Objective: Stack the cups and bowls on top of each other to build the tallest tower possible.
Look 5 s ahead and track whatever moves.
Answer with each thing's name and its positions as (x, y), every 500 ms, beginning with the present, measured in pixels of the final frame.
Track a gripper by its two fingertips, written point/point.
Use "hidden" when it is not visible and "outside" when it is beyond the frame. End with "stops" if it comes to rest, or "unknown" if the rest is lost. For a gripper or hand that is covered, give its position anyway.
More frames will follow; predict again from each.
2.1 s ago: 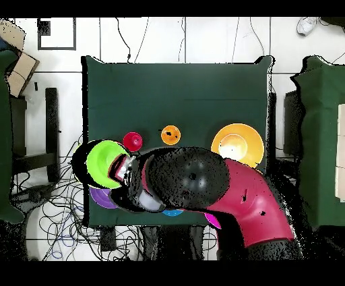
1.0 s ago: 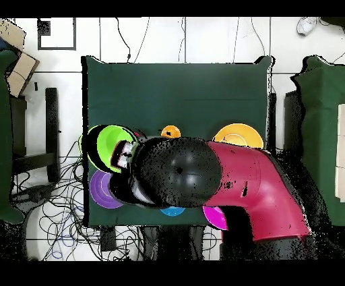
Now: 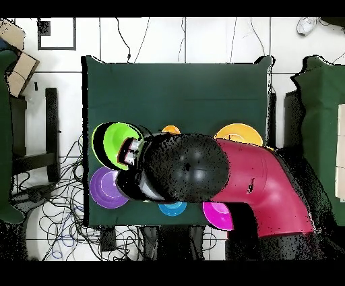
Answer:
green bowl: (123, 146) (127, 146) (131, 146) (131, 148) (136, 151) (143, 151) (144, 149) (148, 150) (151, 150) (152, 152) (153, 157)
gripper: (140, 155)/(140, 155) (144, 156)/(144, 156) (149, 155)/(149, 155) (147, 157)/(147, 157) (152, 161)/(152, 161) (158, 160)/(158, 160) (159, 158)/(159, 158) (163, 160)/(163, 160) (165, 159)/(165, 159) (166, 160)/(166, 160) (166, 164)/(166, 164)

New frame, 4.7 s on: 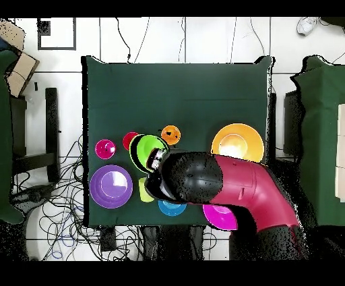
green bowl: (152, 154) (153, 159) (156, 156) (157, 157) (157, 158) (158, 159) (161, 161) (164, 162) (165, 159) (166, 153) (167, 146)
gripper: (166, 162)/(166, 162) (167, 166)/(167, 166) (169, 162)/(169, 162) (169, 163)/(169, 163) (169, 164)/(169, 164) (168, 166)/(168, 166) (171, 167)/(171, 167) (175, 168)/(175, 168) (175, 166)/(175, 166) (176, 160)/(176, 160) (177, 151)/(177, 151)

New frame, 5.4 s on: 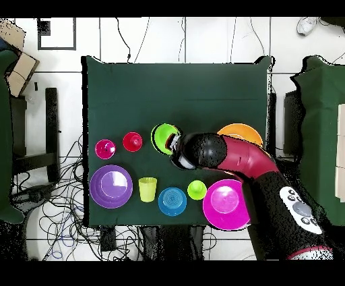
green bowl: (167, 139) (166, 136) (165, 134) (165, 133) (165, 132) (163, 129) (162, 128) (163, 126) (163, 127) (167, 127) (169, 128)
gripper: (178, 145)/(178, 145) (176, 142)/(176, 142) (174, 140)/(174, 140) (175, 139)/(175, 139) (174, 138)/(174, 138) (171, 135)/(171, 135) (171, 134)/(171, 134) (171, 132)/(171, 132) (171, 132)/(171, 132) (175, 133)/(175, 133) (177, 133)/(177, 133)

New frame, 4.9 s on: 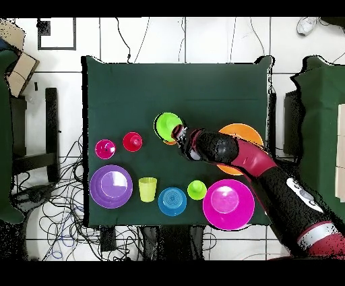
green bowl: (169, 127) (169, 129) (165, 134) (161, 136) (161, 133) (163, 130) (164, 129) (162, 127) (161, 123) (164, 125) (165, 129)
gripper: (177, 133)/(177, 133) (177, 134)/(177, 134) (173, 139)/(173, 139) (168, 140)/(168, 140) (169, 136)/(169, 136) (171, 132)/(171, 132) (172, 132)/(172, 132) (171, 131)/(171, 131) (168, 127)/(168, 127) (172, 130)/(172, 130) (172, 134)/(172, 134)

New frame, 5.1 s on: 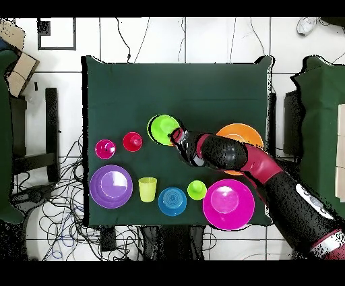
green bowl: (164, 130) (164, 132) (165, 134) (167, 137) (169, 139) stops
gripper: (172, 135)/(172, 135) (171, 138)/(171, 138) (171, 140)/(171, 140) (173, 143)/(173, 143) (176, 145)/(176, 145) stops

